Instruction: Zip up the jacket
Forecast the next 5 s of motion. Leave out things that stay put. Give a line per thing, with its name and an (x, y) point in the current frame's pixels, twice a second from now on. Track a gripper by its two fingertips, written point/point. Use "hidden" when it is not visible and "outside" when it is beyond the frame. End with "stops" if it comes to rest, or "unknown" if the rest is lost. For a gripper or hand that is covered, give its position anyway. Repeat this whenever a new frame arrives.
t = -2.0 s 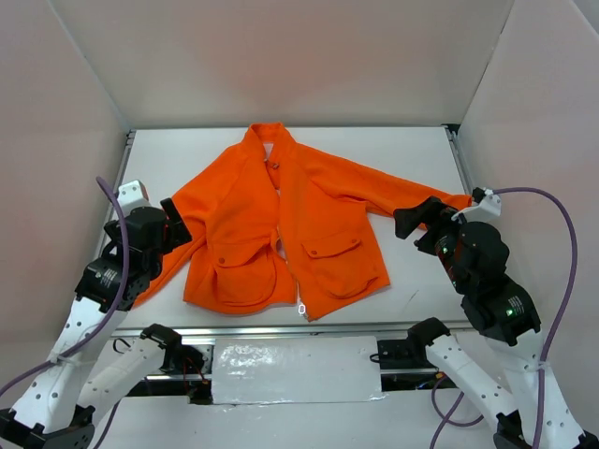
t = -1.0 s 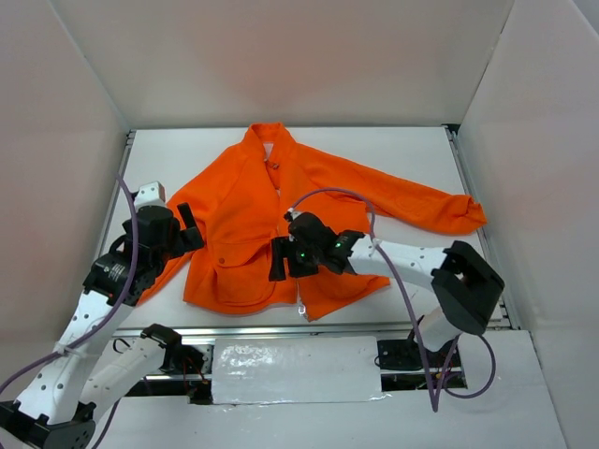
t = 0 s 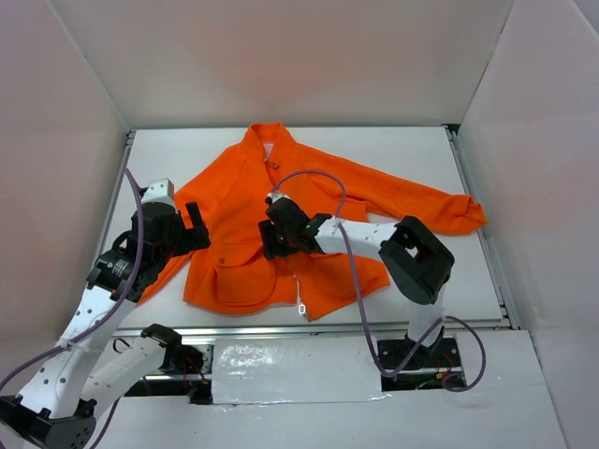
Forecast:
robot's left gripper: (171, 237)/(206, 230) (183, 237)/(215, 232) (248, 276)/(266, 276) (230, 267)/(252, 264) (227, 269)/(250, 266) (240, 272)/(258, 270) (258, 298)/(271, 296) (266, 298)/(277, 296) (272, 307)/(284, 306) (276, 301)/(289, 299) (285, 300)/(289, 300)
robot's right gripper: (265, 255)/(280, 251) (270, 255)/(270, 255) (260, 231)/(260, 231) (276, 267)/(290, 269) (294, 281)/(304, 281) (292, 279)/(292, 279) (283, 282)/(283, 282) (285, 284)/(285, 284) (291, 290)/(291, 290) stops

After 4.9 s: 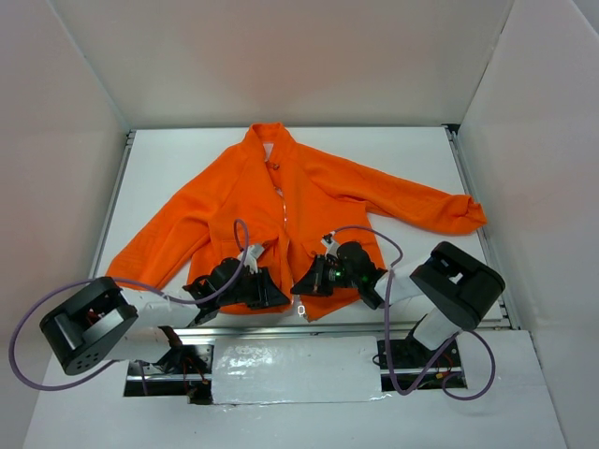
robot's left gripper: (284, 300)/(289, 300) (289, 300)/(289, 300) (279, 288)/(279, 288) (280, 287)/(280, 287) (283, 283)/(283, 283) (282, 283)/(282, 283) (283, 285)/(283, 285) (283, 286)/(283, 286) (283, 288)/(286, 287) (285, 291)/(287, 290) (287, 293)/(288, 293)
robot's right gripper: (291, 291)/(291, 291) (290, 292)/(292, 293) (295, 285)/(305, 286) (290, 291)/(296, 291) (286, 291)/(291, 291) (288, 285)/(291, 285) (286, 285)/(290, 286) (285, 291)/(285, 291) (285, 293)/(285, 293) (288, 297)/(288, 297) (290, 299)/(290, 299)

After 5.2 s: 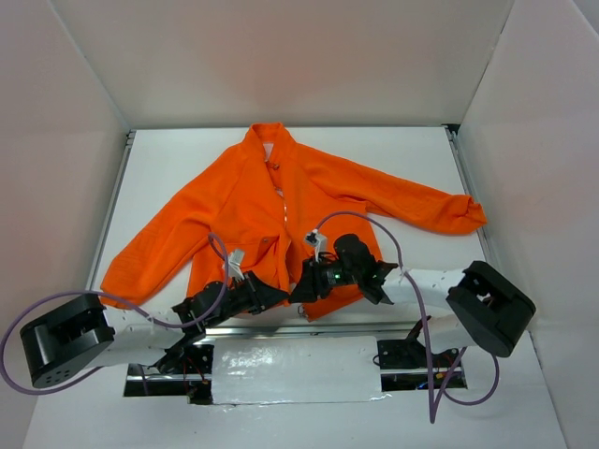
robot's left gripper: (287, 293)/(287, 293) (281, 288)/(281, 288) (265, 286)/(265, 286) (260, 289)/(261, 289) (262, 292)/(263, 292) (262, 291)/(262, 291) (258, 280)/(259, 280) (257, 280)/(258, 280) (249, 263)/(249, 262) (244, 271)/(245, 271) (252, 255)/(253, 254)
robot's right gripper: (288, 299)/(293, 296) (303, 283)/(316, 279) (305, 302)/(318, 294) (309, 312)/(321, 305) (309, 312)/(310, 311) (302, 302)/(302, 302) (299, 297)/(299, 297) (297, 299)/(297, 299) (292, 218)/(292, 218) (288, 244)/(288, 244) (288, 259)/(288, 259)

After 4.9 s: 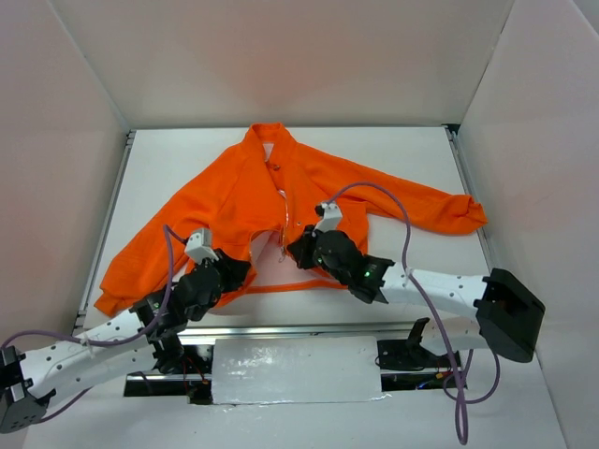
robot's left gripper: (247, 263)/(248, 262) (260, 246)/(260, 246) (265, 249)/(266, 249) (268, 256)/(268, 256) (269, 256)/(270, 256) (270, 257)/(270, 257) (271, 258)/(272, 258) (272, 259)/(272, 259) (271, 260)/(272, 260) (273, 264)/(274, 264) (274, 268)/(275, 268)
robot's right gripper: (289, 246)/(289, 246) (291, 271)/(291, 271) (289, 268)/(289, 268) (287, 266)/(287, 266) (287, 266)/(287, 266) (287, 266)/(287, 266) (288, 265)/(288, 265) (288, 264)/(288, 264) (287, 265)/(287, 265) (286, 267)/(286, 267) (287, 272)/(287, 272)

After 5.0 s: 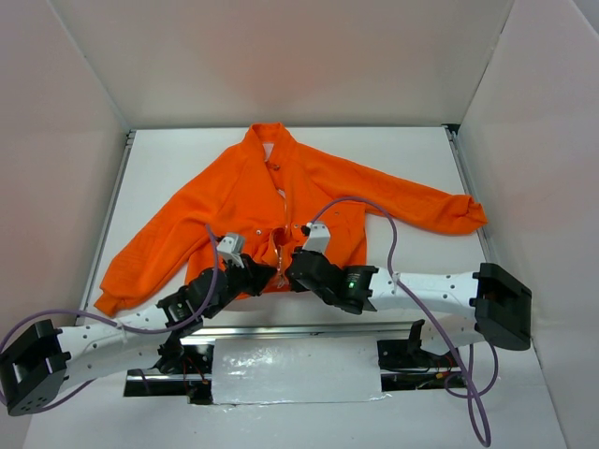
robot's left gripper: (274, 268)/(275, 268) (276, 274)/(277, 274) (278, 277)/(278, 277) (277, 281)/(278, 281) (276, 287)/(276, 287) (278, 287)/(279, 287) (279, 287)/(280, 287) stops
robot's right gripper: (287, 272)/(287, 272) (290, 271)/(290, 271) (289, 274)/(289, 274) (290, 274)/(290, 274) (292, 282)/(292, 282) (289, 284)/(294, 284) (279, 286)/(297, 285) (283, 305)/(300, 304) (277, 303)/(292, 303) (277, 301)/(292, 303) (278, 296)/(293, 299)

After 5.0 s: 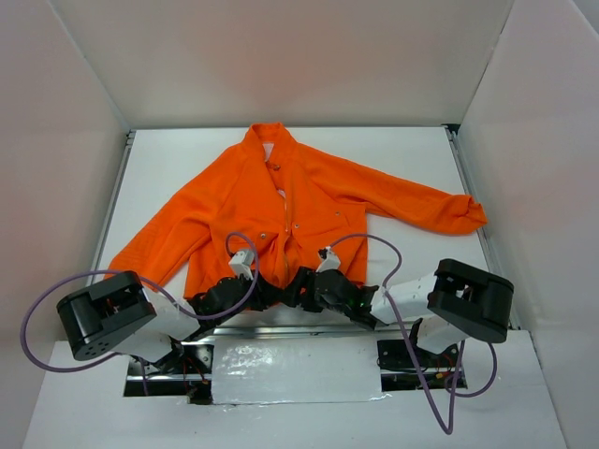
robot's right gripper: (278, 296)/(294, 299) (282, 299)/(292, 301) (288, 304)/(291, 305) (287, 304)/(292, 305) (285, 305)/(294, 307) (289, 307)/(297, 308) (285, 304)/(292, 305) (287, 300)/(292, 301) (290, 301)/(291, 302) (289, 300)/(289, 300) (292, 296)/(292, 296)

